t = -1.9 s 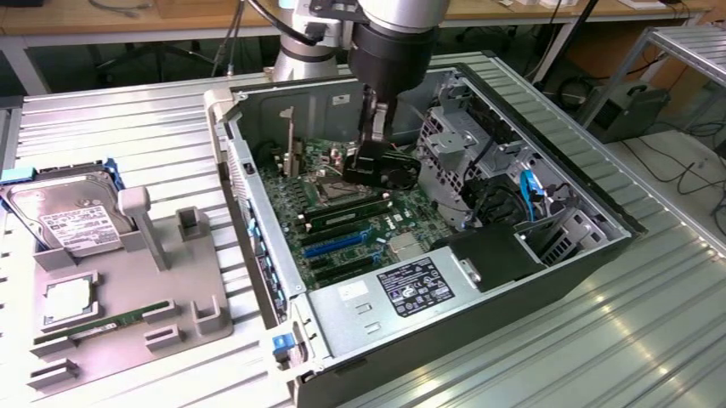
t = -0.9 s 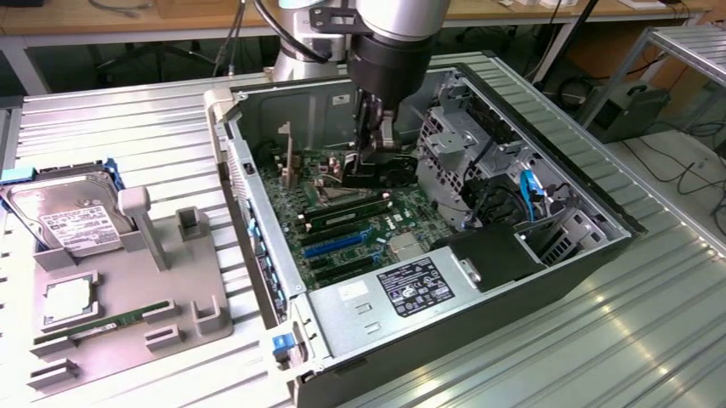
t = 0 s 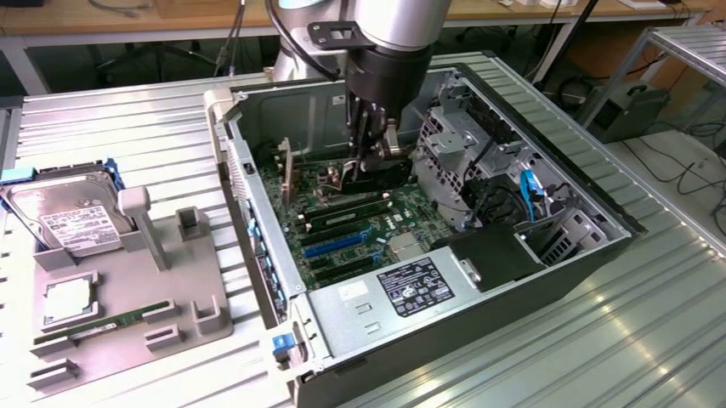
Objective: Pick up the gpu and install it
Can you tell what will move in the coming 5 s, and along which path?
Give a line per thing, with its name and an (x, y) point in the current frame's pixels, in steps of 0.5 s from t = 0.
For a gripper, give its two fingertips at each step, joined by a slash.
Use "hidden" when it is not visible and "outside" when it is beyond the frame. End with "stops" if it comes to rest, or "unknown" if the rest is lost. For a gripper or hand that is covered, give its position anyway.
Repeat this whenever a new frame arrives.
graphics card with black cooler: (349, 179) (348, 186) (347, 192) (345, 197) (343, 202) (342, 207) (342, 213) (342, 218) (342, 223) stops
gripper: (357, 168)/(361, 178) (357, 175)/(361, 185) (355, 182)/(360, 192) (354, 187)/(359, 197) (350, 193)/(355, 203) (348, 198)/(353, 208) (347, 205)/(352, 215) (346, 210)/(351, 220) (345, 215)/(350, 225) stops

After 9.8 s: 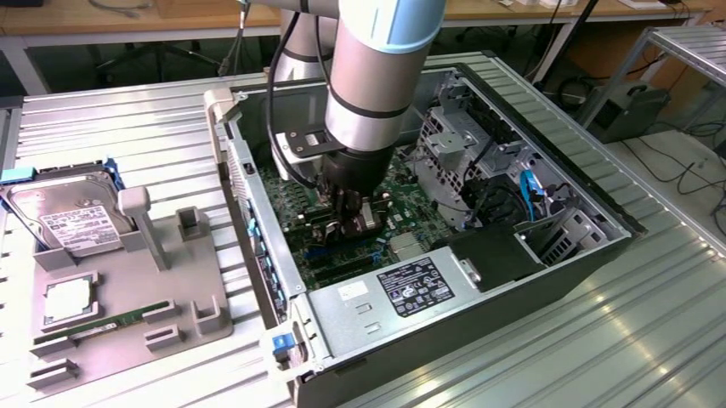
gripper: (337, 227)/(341, 237) (337, 227)/(341, 237) (337, 226)/(341, 237) (336, 224)/(342, 239) (336, 223)/(342, 238) (337, 216)/(344, 231) (338, 209)/(345, 224) (338, 208)/(345, 223) (339, 210)/(345, 222) (342, 215)/(342, 216) (342, 215)/(342, 216)

